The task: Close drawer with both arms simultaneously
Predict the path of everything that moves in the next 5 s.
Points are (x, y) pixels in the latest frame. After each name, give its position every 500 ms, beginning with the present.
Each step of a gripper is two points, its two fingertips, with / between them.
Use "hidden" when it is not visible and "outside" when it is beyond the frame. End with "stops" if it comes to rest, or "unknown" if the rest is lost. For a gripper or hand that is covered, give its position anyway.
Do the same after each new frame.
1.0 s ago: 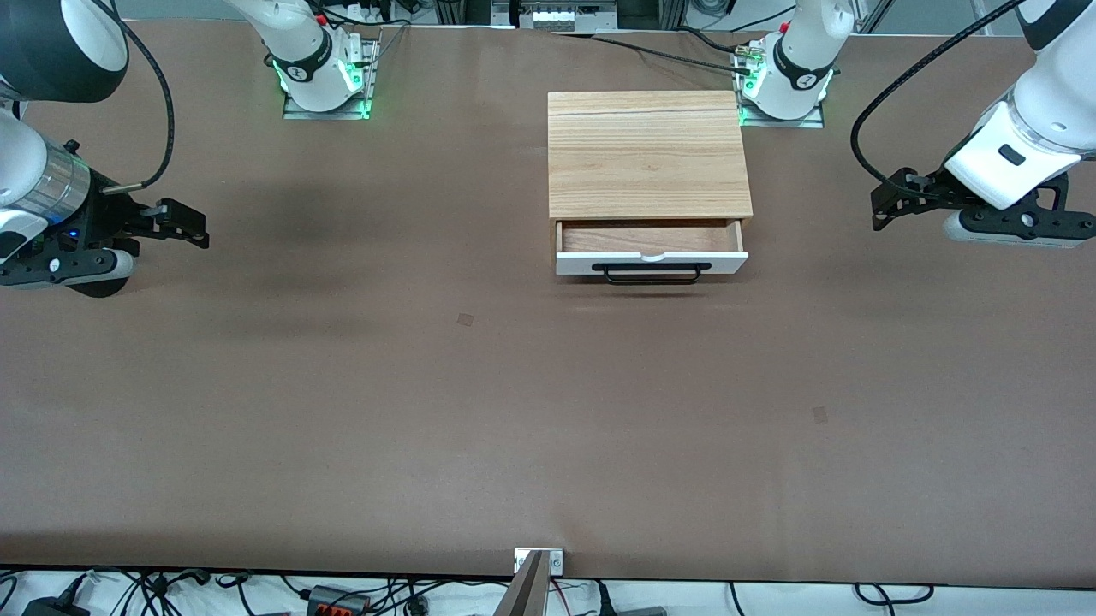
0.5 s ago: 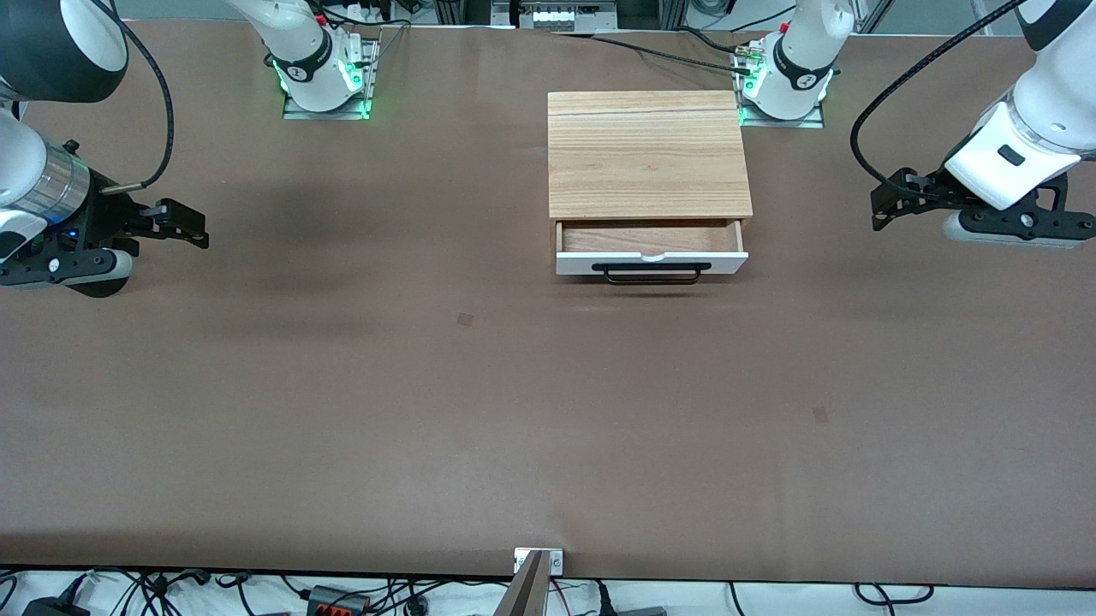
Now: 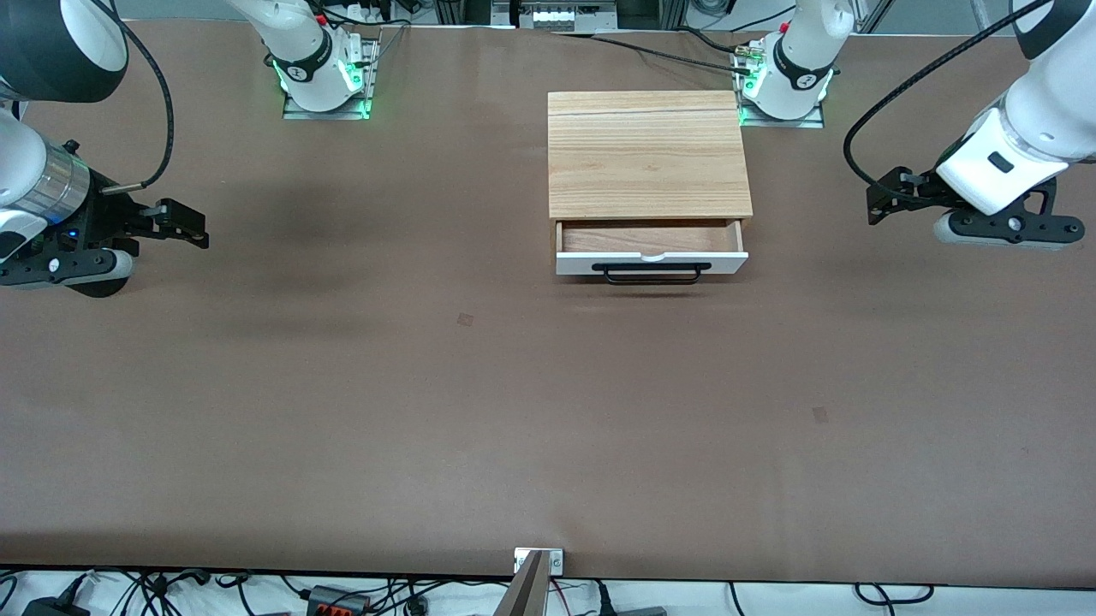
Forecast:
white drawer with black handle: (649, 209) (649, 209) (649, 209) (649, 209) (649, 209) (649, 208) (649, 206) (649, 193) (648, 179) stops
robot's left gripper: (872, 219)/(939, 224) (862, 215)/(928, 222) (789, 276)/(840, 284) (707, 338)/(748, 341) (682, 307)/(721, 314) (697, 285)/(735, 291) (694, 269)/(727, 275) (693, 259)/(726, 265) (688, 238)/(721, 243) (689, 233)/(721, 239) (712, 254)/(745, 264)
robot's right gripper: (140, 250)/(204, 243) (181, 265)/(243, 255) (276, 299)/(332, 293) (419, 321)/(468, 326) (500, 311)/(544, 316) (530, 294)/(573, 297) (530, 267)/(574, 270) (526, 252)/(570, 254) (534, 231)/(578, 232) (529, 230)/(573, 228) (510, 259)/(554, 258)

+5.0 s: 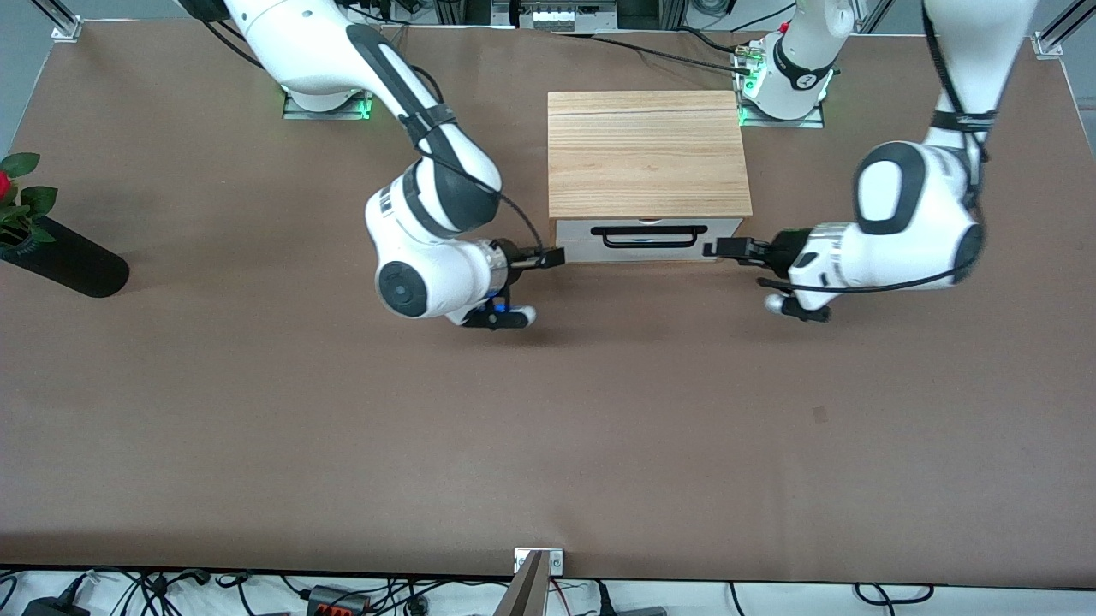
robot's left gripper: (707, 251)/(740, 261) (802, 285)/(850, 305) (886, 256)/(951, 271) (906, 233)/(974, 241) (900, 231)/(964, 237) (905, 231)/(971, 237) (903, 229)/(970, 237) (895, 228)/(962, 237) stops
robot's right gripper: (512, 255)/(557, 254) (427, 297)/(475, 301) (276, 329)/(323, 349) (183, 328)/(236, 354) (152, 325)/(206, 354) (82, 289)/(151, 297) (80, 248)/(145, 250) (107, 222)/(173, 220) stops

